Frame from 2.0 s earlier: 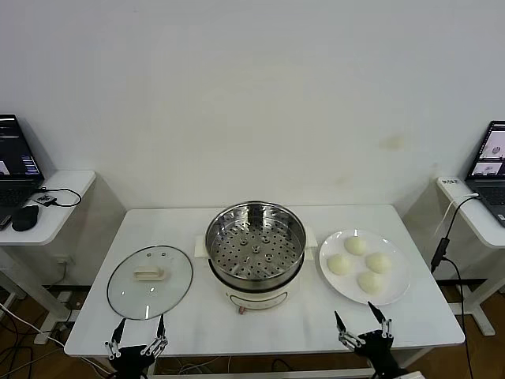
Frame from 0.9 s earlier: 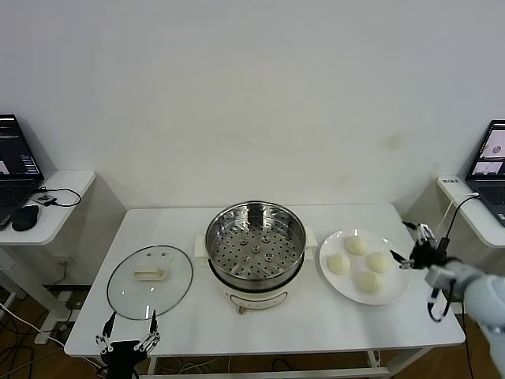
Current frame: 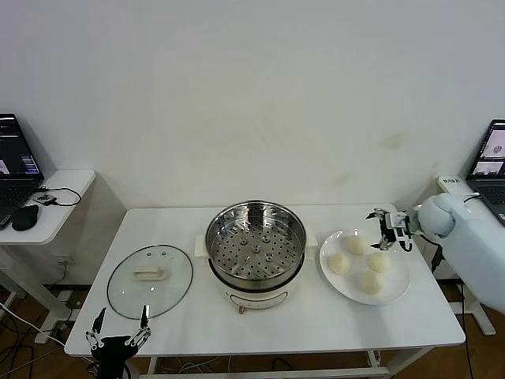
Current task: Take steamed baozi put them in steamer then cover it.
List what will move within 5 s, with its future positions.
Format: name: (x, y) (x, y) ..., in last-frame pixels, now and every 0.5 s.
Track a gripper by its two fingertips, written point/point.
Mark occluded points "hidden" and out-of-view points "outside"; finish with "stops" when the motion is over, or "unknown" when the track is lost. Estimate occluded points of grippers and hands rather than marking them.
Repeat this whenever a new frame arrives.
white baozi: (356, 245) (356, 245) (356, 245) (355, 244) (355, 241) (357, 212) (309, 197) (280, 200) (263, 214) (252, 223) (252, 223)
robot's left gripper: (104, 308)/(143, 306) (100, 309)/(139, 306) (96, 310)/(136, 307) (95, 310)/(135, 307) (95, 310)/(135, 307) (99, 305)/(139, 303) (100, 302)/(139, 300) (94, 301)/(134, 298) (89, 302)/(129, 298) stops
robot's right gripper: (366, 223)/(369, 248) (360, 230)/(365, 254) (358, 236)/(362, 257) (357, 238)/(360, 253) (359, 232)/(362, 246) (352, 197)/(356, 213) (302, 180)/(308, 197) (262, 206)/(273, 220) (251, 217)/(265, 226) (249, 219)/(266, 228) (249, 209)/(272, 225)

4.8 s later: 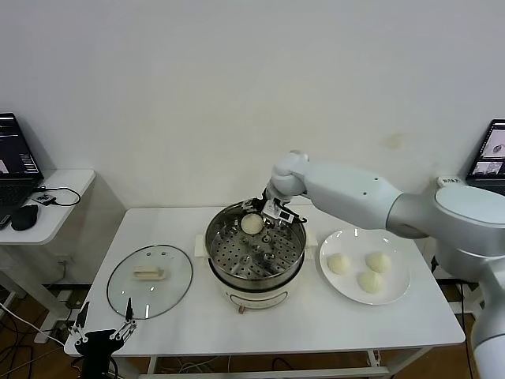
white baozi: (339, 264) (339, 264) (339, 264) (339, 264) (339, 264) (339, 264) (340, 259) (343, 247) (346, 235) (312, 204) (264, 213)
robot's left gripper: (87, 302)/(128, 298) (86, 298)/(128, 295) (88, 295)/(129, 293) (81, 297)/(124, 295) (78, 299)/(120, 296) (74, 300)/(117, 297) (74, 300)/(117, 297) (74, 300)/(117, 296) (76, 297)/(119, 294) (81, 291)/(124, 289) (77, 291)/(120, 288)
robot's right gripper: (245, 216)/(269, 229) (275, 195)/(294, 219) (338, 211)/(348, 241) (359, 236)/(367, 265) (349, 250)/(357, 277) (341, 253)/(348, 278) (341, 255)/(346, 275) (343, 257)/(347, 274) (349, 228)/(353, 246) (310, 189)/(314, 210) (260, 207)/(263, 227)

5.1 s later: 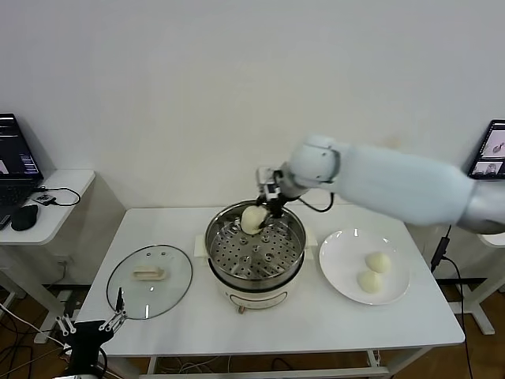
white baozi: (254, 217) (232, 241) stops
white baozi: (371, 282) (371, 282) (371, 282) (371, 282) (371, 282) (371, 282) (371, 282) (370, 282) (370, 280) (372, 270) (343, 212)
robot's right gripper: (253, 213)/(256, 233) (236, 234)/(237, 254) (233, 231)/(234, 257) (264, 207)/(271, 236) (336, 218)/(347, 248) (372, 251)/(383, 280) (379, 265)/(388, 293) (370, 269)/(377, 295) (369, 273)/(374, 293) (369, 260)/(373, 278) (337, 202)/(341, 221)

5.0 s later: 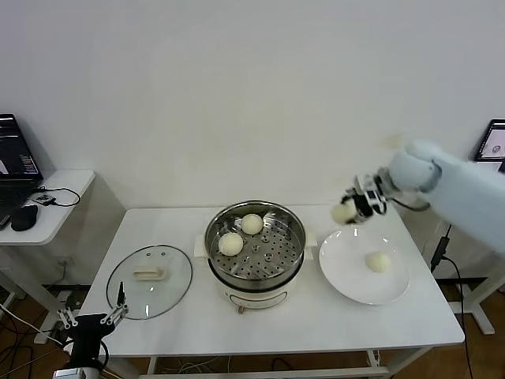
white baozi: (343, 212) (286, 206) (257, 239) (249, 257) (252, 264) stops
robot's left gripper: (77, 285)/(119, 282) (71, 285)/(115, 282) (67, 288)/(110, 284) (65, 290)/(108, 285) (66, 291)/(110, 285) (63, 289)/(107, 285) (68, 286)/(111, 283) (65, 288)/(110, 285) (61, 291)/(106, 287) (57, 291)/(102, 287) (57, 293)/(102, 289)
robot's right gripper: (337, 202)/(341, 221) (280, 201)/(288, 220) (250, 238)/(264, 254) (242, 256)/(260, 267) (242, 258)/(268, 273) (257, 224)/(281, 245) (326, 206)/(339, 234) (376, 232)/(383, 260) (385, 246)/(391, 272) (380, 251)/(385, 275) (377, 254)/(381, 273)

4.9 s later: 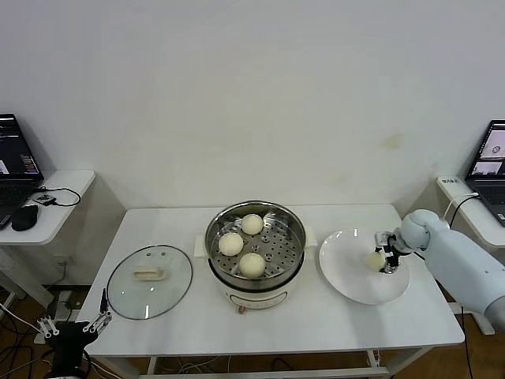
white baozi: (377, 261) (376, 244) (358, 215) (309, 203) (284, 223) (275, 235) (274, 238) stops
robot's left gripper: (57, 293)/(102, 289) (56, 292)/(101, 288) (62, 289)/(107, 285) (62, 287)/(107, 284) (60, 287)/(105, 283) (58, 287)/(103, 283) (58, 287)/(103, 283) (59, 284)/(104, 280) (64, 280)/(107, 277) (69, 268)/(109, 273) (119, 263)/(135, 281)
robot's right gripper: (377, 254)/(381, 274) (378, 247)/(381, 265) (360, 204)/(364, 224) (300, 196)/(303, 218) (276, 216)/(278, 238) (278, 229)/(279, 249) (279, 223)/(279, 250) (281, 209)/(277, 238) (305, 181)/(284, 207) (377, 220)/(345, 231) (429, 265)/(392, 269)

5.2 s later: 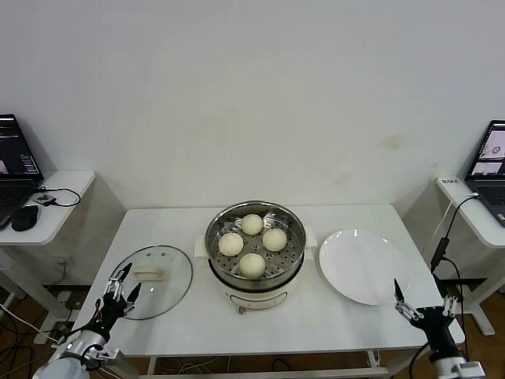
glass lid with cream handle: (149, 282) (149, 282) (149, 282) (149, 282) (149, 281) (145, 278) (131, 268) (122, 251) (175, 245) (223, 240) (246, 235)
robot's left gripper: (129, 264)/(140, 283) (135, 259)/(141, 279) (140, 253)/(143, 272) (139, 245)/(143, 264) (142, 244)/(146, 261) (144, 251)/(145, 257) (128, 243)/(129, 245) (104, 218)/(105, 220) (162, 209)/(164, 212) (214, 207)/(215, 210) (243, 201)/(243, 203)
robot's right gripper: (436, 276)/(399, 279) (440, 290)/(402, 292) (439, 297)/(402, 298) (436, 301)/(399, 303) (434, 303)/(397, 305) (429, 303)/(393, 305) (425, 300)/(389, 304) (422, 300)/(386, 304) (417, 299)/(381, 304) (409, 301)/(374, 306) (405, 304)/(371, 310)

